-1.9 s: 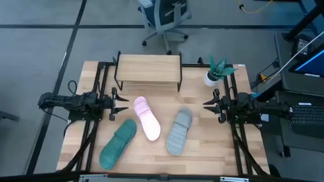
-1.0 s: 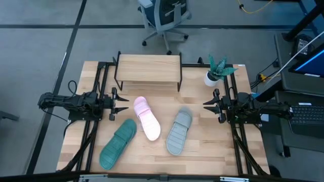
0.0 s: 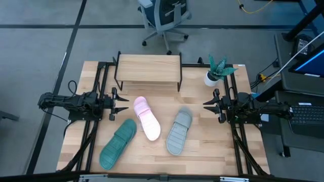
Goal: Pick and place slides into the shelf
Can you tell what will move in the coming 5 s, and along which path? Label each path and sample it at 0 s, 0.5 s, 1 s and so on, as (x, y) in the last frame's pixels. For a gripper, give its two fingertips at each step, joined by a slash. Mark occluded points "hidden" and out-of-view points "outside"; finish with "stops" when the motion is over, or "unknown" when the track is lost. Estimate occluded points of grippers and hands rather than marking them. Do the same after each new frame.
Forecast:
robot's left gripper: (129, 101)/(129, 108) (129, 101)/(129, 108) (129, 101)/(129, 108) (129, 101)/(129, 108) (129, 101)/(129, 107) (129, 106)/(127, 112) (129, 106)/(129, 106) (127, 103)/(127, 103) (131, 94)/(131, 94) (137, 107)/(137, 107) (144, 111)/(144, 111)
robot's right gripper: (204, 107)/(203, 104) (204, 107)/(203, 104) (204, 107)/(203, 104) (204, 107)/(203, 104) (205, 106)/(205, 103) (206, 113)/(204, 110) (202, 109)/(201, 107) (202, 106)/(202, 104) (202, 101)/(201, 99) stops

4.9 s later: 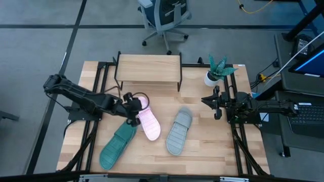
robot's left gripper: (142, 110)/(142, 110) (144, 110)/(144, 110) (144, 105)/(145, 107) (143, 104)/(145, 111) (144, 105)/(147, 112) (142, 108)/(145, 114) (142, 109)/(146, 116) (141, 108)/(144, 115) (141, 106)/(144, 113) stops

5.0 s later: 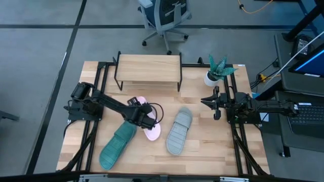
pink slide sandal: (147, 118) (147, 118) (147, 118) (147, 118) (146, 118) (146, 118) (144, 118) (139, 115) (135, 106) (132, 90) (132, 79)
robot's left gripper: (141, 105)/(144, 111) (140, 104)/(144, 110) (140, 105)/(143, 110) (142, 107)/(143, 109) (143, 108)/(143, 108) (142, 107)/(143, 107) (142, 106)/(142, 106) (139, 102)/(139, 102) (135, 91)/(135, 91) (132, 77)/(133, 77) (132, 67)/(132, 67)

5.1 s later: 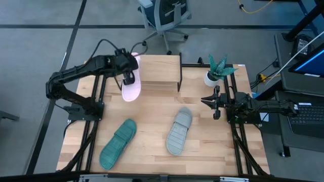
pink slide sandal: (132, 77) (129, 72) (127, 67) stops
robot's left gripper: (131, 65)/(132, 65) (129, 57)/(129, 57) (127, 55)/(128, 55) (129, 55)/(129, 55) (128, 57)/(128, 57) (130, 57)/(130, 57) (128, 57)/(128, 57) stops

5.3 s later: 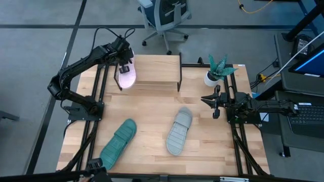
robot's left gripper: (126, 56)/(127, 59) (125, 54)/(127, 60) (127, 53)/(129, 59) (124, 54)/(126, 60) (122, 57)/(124, 64) (125, 77)/(125, 84) (135, 93)/(136, 100) (140, 101)/(141, 108) (142, 105)/(142, 112) (140, 102)/(139, 109) (139, 103)/(138, 109)
robot's right gripper: (201, 99)/(201, 98) (201, 99)/(201, 98) (201, 99)/(201, 98) (201, 99)/(201, 98) (201, 99)/(201, 98) (201, 99)/(201, 98) (201, 99)/(201, 97) (202, 104)/(201, 102) (199, 108)/(199, 105) (190, 112)/(190, 109) (183, 114)/(182, 112)

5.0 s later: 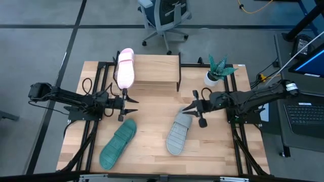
robot's left gripper: (139, 103)/(138, 109) (139, 103)/(138, 109) (139, 102)/(138, 109) (139, 102)/(138, 109) (139, 103)/(138, 110) (139, 104)/(138, 111) (139, 104)/(138, 111) (139, 104)/(138, 111) (139, 105)/(138, 111) (139, 108)/(137, 115) (138, 109)/(137, 116)
robot's right gripper: (183, 114)/(182, 112) (182, 120)/(181, 117) (181, 119)/(181, 117) (178, 125)/(178, 124) (176, 128)/(176, 128) (176, 128)/(176, 128) (175, 128)/(175, 127) (177, 130)/(179, 123) (180, 128)/(183, 122) stops

